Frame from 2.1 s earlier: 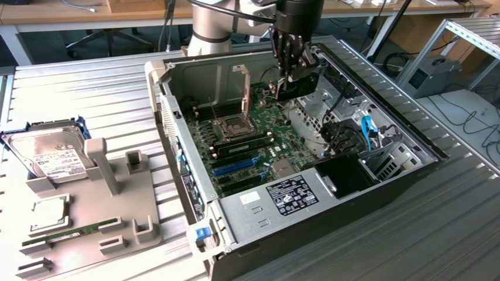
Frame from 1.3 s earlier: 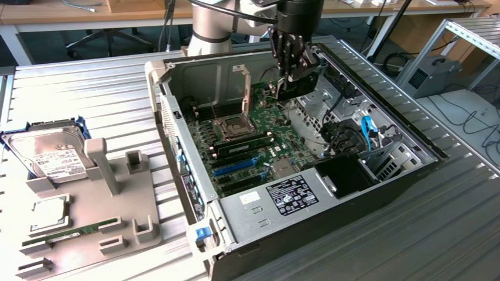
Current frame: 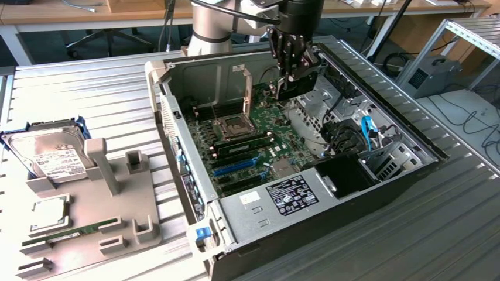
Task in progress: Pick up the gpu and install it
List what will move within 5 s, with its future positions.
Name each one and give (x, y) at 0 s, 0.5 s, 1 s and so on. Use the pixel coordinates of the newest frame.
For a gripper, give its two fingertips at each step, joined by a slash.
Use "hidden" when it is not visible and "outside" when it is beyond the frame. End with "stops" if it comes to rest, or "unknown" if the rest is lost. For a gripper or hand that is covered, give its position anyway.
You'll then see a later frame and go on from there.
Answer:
graphics card with metal bracket: (283, 91) (283, 91) (283, 91) (283, 91) (280, 91) (277, 92) (275, 93) (273, 94) stops
gripper: (285, 81)/(289, 86) (285, 81)/(289, 86) (285, 81)/(289, 86) (284, 81)/(289, 86) (284, 81)/(289, 85) (284, 81)/(289, 86) (281, 83)/(285, 88) (274, 85)/(279, 90) stops

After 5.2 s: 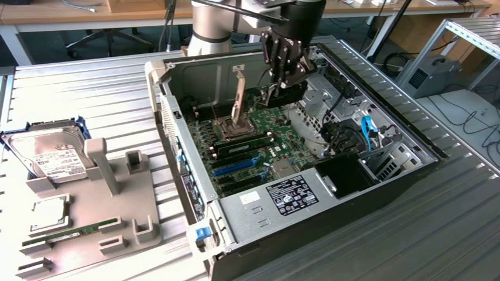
graphics card with metal bracket: (272, 98) (272, 99) (273, 100) (273, 101) (273, 101) (273, 102) (273, 103) (274, 107) (275, 111) (276, 115) (277, 119)
gripper: (275, 88)/(280, 93) (276, 89)/(280, 94) (276, 90)/(281, 95) (276, 91)/(281, 96) (276, 92)/(281, 97) (276, 93)/(281, 98) (277, 93)/(281, 99) (277, 95)/(281, 100) (277, 96)/(282, 101) (278, 99)/(282, 105) (279, 107)/(284, 112)

